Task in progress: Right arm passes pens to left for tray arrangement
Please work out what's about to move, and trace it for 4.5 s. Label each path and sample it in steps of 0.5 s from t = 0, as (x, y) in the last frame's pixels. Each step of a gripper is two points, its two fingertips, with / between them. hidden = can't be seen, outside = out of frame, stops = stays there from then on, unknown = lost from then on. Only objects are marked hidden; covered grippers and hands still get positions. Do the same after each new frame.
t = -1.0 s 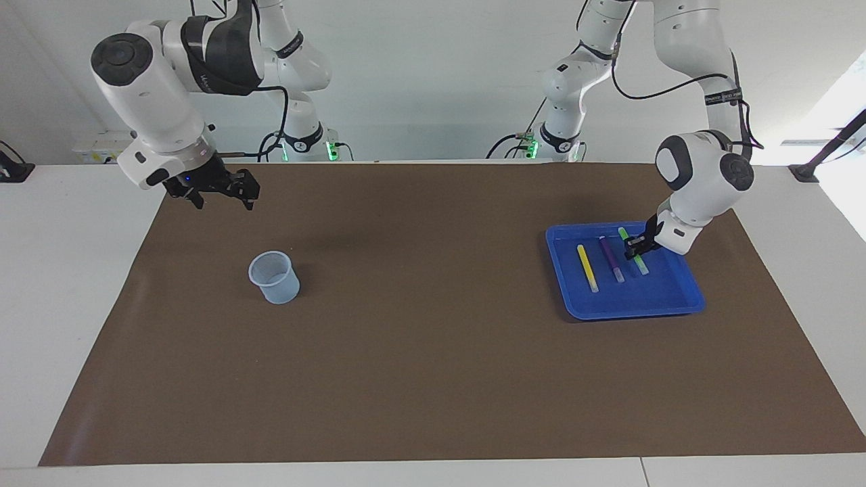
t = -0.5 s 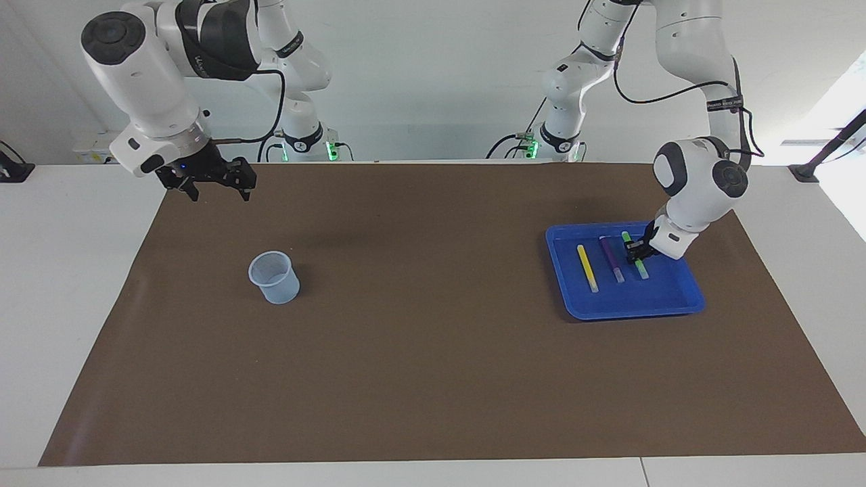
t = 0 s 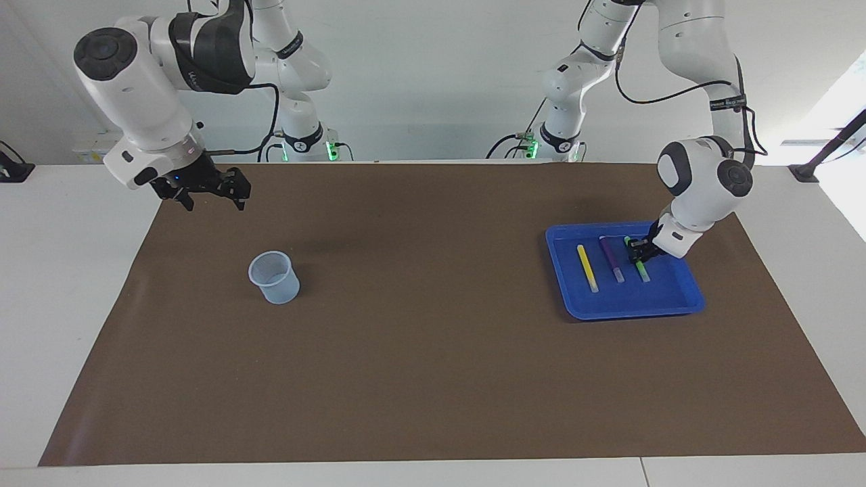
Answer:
green pen: (637, 258) (647, 258) (655, 257) stops
robot's left gripper: (634, 261)/(644, 260) (628, 260)/(660, 257) (628, 260)/(660, 257) (632, 257)/(664, 254) (638, 236)/(675, 231) (634, 177)/(677, 172) (629, 164)/(672, 160) (634, 157)/(678, 154) (619, 171)/(663, 169) (617, 171)/(661, 169)
robot's right gripper: (193, 207)/(241, 207) (191, 206)/(239, 205) (186, 196)/(235, 195) (173, 184)/(223, 183) stops

